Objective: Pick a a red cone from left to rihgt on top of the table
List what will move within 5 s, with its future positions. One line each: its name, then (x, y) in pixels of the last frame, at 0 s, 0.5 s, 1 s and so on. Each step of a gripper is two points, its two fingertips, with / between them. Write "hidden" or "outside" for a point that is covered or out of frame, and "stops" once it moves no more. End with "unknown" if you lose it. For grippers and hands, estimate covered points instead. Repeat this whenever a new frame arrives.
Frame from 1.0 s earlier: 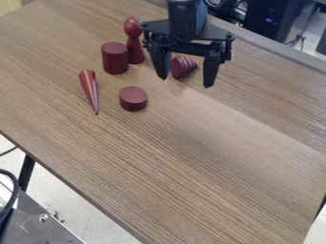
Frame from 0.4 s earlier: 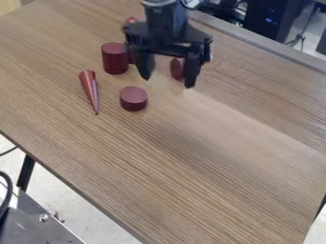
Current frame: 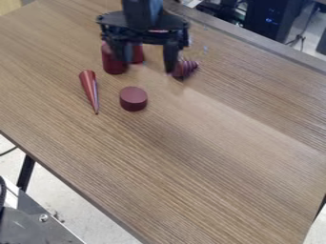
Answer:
smooth red cone: (90, 88) (90, 88) (90, 88) (90, 88) (90, 88) (90, 88) (88, 88) (92, 77) (101, 57) (174, 57) (213, 86)
black robot gripper: (125, 65)/(170, 73) (102, 61)/(146, 59) (87, 70)/(130, 61) (76, 82)/(115, 72) (72, 86)/(108, 78) (69, 89)/(103, 82) (71, 90)/(97, 85) (80, 77)/(101, 74) (90, 55)/(113, 56) (167, 51)/(190, 57) (209, 78)/(229, 86)

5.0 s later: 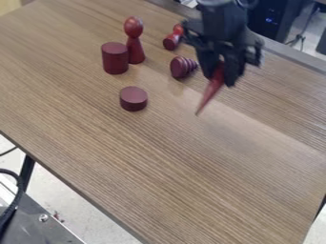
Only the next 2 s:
smooth red cone: (213, 86) (236, 127) (222, 149) (211, 159) (212, 158)
black robot gripper: (209, 78)/(229, 86) (235, 118)/(252, 128) (220, 140)/(237, 152) (207, 147)/(228, 158) (198, 141)/(229, 157)

